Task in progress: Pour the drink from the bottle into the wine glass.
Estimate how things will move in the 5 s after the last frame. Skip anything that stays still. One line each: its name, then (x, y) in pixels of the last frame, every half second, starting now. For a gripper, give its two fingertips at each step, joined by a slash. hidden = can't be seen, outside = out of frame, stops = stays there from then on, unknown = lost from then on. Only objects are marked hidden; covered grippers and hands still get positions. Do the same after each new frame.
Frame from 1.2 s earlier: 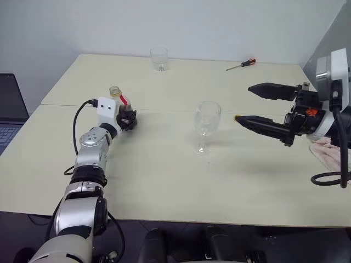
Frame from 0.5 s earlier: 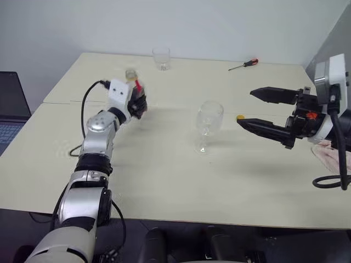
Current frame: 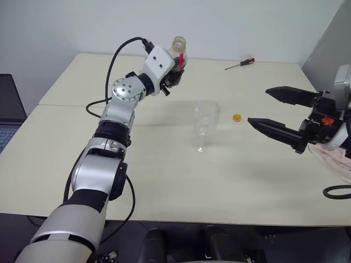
clear plastic drink bottle with red label: (175, 64) (184, 76) (187, 82) (187, 83) (187, 83) (187, 79) (188, 77) (188, 76) (188, 75) stops
left gripper: (167, 59)/(184, 71) (180, 67)/(192, 83) (185, 72)/(192, 90) (188, 72)/(191, 91) (191, 72)/(190, 91) (193, 70)/(188, 88) (195, 68)/(186, 86) (196, 68)/(186, 85) (195, 66)/(186, 84) stops
right gripper: (265, 91)/(247, 119) (269, 97)/(248, 125) (268, 102)/(247, 129) (266, 108)/(245, 133) (265, 109)/(244, 133) (264, 108)/(243, 133) (264, 108)/(243, 133) stops

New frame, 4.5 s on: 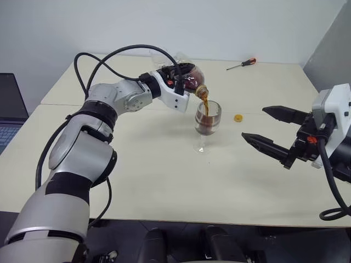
clear plastic drink bottle with red label: (187, 73) (187, 73) (186, 73) (182, 64) (177, 54) (148, 67) (128, 100) (132, 105) stops
left gripper: (194, 65)/(185, 83) (194, 65)/(185, 82) (194, 65)/(185, 82) (185, 57)/(184, 73) (173, 48)/(184, 61) (140, 65)/(159, 70) (121, 97)/(139, 100) (123, 99)/(142, 102) (119, 93)/(141, 96) (114, 86)/(140, 91) (115, 65)/(142, 74)
right gripper: (262, 109)/(241, 134) (261, 109)/(240, 134) (261, 109)/(240, 134) (260, 109)/(240, 134) (260, 110)/(240, 135) (259, 111)/(239, 135) (251, 114)/(234, 137) (247, 113)/(231, 137) (245, 111)/(230, 135) (242, 109)/(228, 133) (241, 108)/(228, 131)

